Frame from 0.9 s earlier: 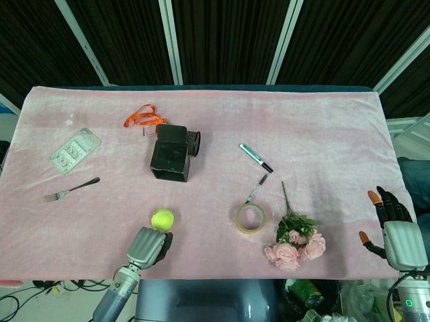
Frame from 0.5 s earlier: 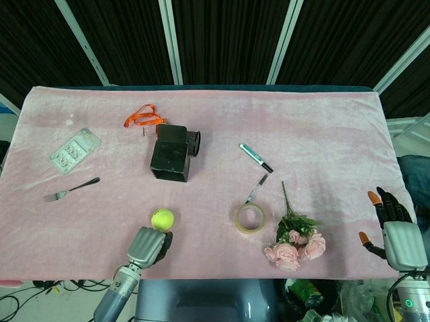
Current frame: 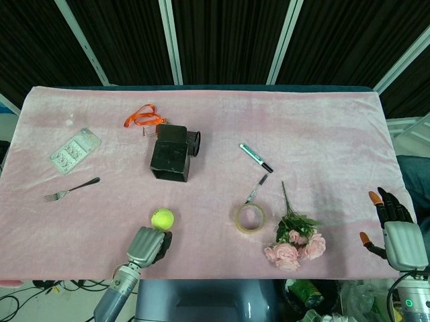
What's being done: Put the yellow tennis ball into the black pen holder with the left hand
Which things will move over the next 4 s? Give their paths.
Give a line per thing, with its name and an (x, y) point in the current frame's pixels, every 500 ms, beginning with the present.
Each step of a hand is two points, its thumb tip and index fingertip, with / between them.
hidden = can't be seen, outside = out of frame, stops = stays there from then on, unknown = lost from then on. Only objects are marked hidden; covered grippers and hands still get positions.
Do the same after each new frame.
yellow tennis ball: (163, 220) (163, 219) (164, 204) (170, 182) (173, 171) hidden hidden (175, 166) (175, 166)
left robot hand: (169, 233)/(159, 243) (171, 231)/(161, 241) (173, 214)/(164, 224) (179, 193)/(171, 202) (183, 179)/(175, 188) (185, 174)/(176, 182) (183, 174)/(175, 182) (180, 179)/(172, 187) (162, 216)/(153, 225)

